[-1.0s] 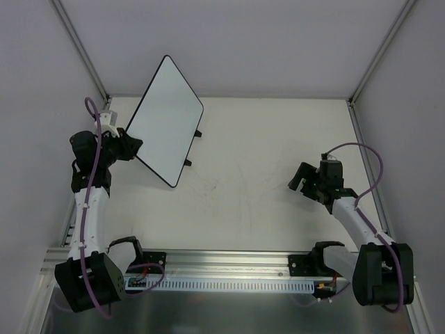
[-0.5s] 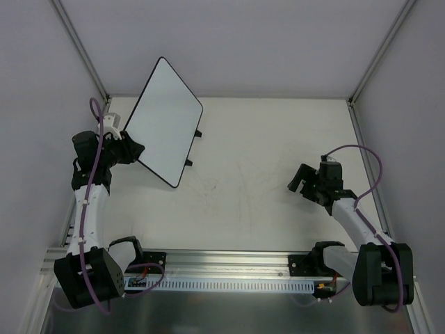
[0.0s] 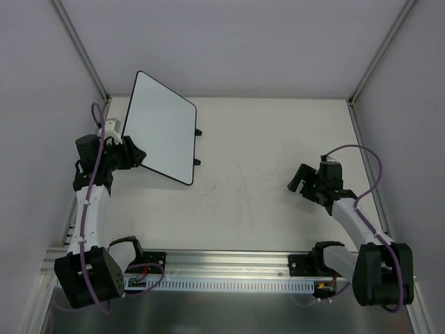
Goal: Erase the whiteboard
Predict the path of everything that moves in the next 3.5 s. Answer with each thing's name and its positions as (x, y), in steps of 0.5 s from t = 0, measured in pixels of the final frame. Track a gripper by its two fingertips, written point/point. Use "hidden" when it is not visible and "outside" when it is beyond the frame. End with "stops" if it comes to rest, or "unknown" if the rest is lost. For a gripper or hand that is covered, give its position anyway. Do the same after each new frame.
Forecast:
robot's left gripper: (135, 152)/(144, 152) (131, 157)/(144, 157) (124, 156)/(145, 157) (121, 155)/(145, 155) (98, 152)/(126, 147) (66, 124)/(103, 118) (39, 122)/(88, 124) (11, 136)/(65, 136)
robot's right gripper: (289, 185)/(308, 194) (288, 185)/(308, 194) (288, 186)/(307, 195) (288, 185)/(307, 195) (295, 174)/(315, 184) (338, 129)/(371, 136) (389, 137)/(436, 139) (398, 140)/outside

